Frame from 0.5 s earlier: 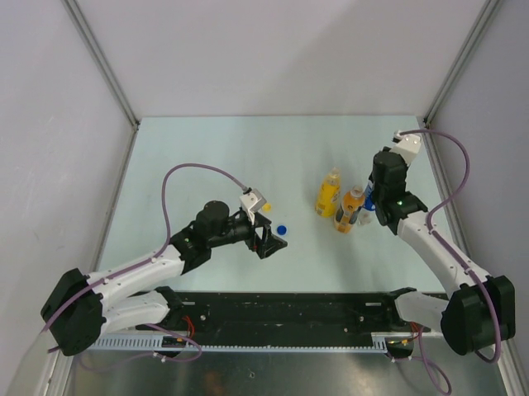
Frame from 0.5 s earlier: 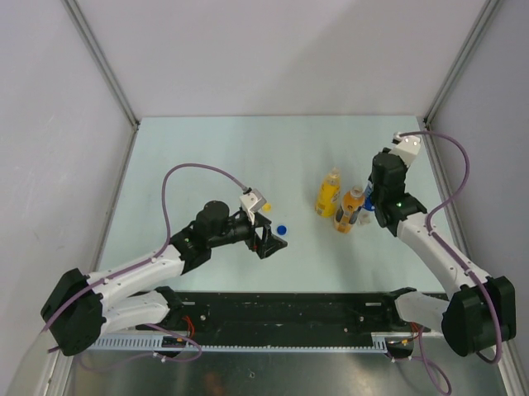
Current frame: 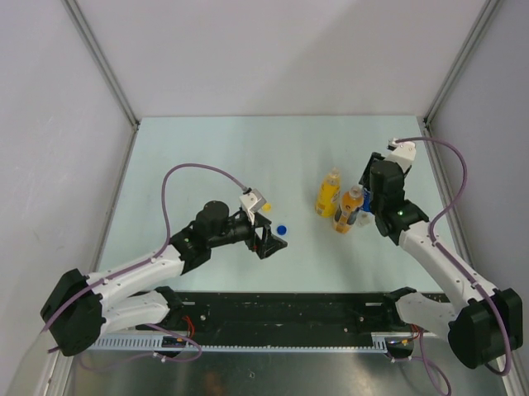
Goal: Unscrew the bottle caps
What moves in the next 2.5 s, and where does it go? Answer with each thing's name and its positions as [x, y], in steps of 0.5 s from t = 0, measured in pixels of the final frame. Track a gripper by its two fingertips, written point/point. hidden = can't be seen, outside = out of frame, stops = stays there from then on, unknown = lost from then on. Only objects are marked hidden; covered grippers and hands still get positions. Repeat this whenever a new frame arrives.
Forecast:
clear water bottle with blue label: [368, 196] [364, 187] [361, 178] [365, 179] stops
robot's left gripper: [272, 224]/[287, 243] [272, 223]/[286, 243] [272, 223]/[286, 243] [277, 217]/[294, 232] [245, 200]/[266, 203] [213, 184]/[238, 182]
robot's right gripper: [372, 168]/[388, 174] [368, 168]/[389, 174] [359, 168]/[389, 176] [363, 166]/[392, 174] [375, 162]/[402, 174] [388, 161]/[414, 176]

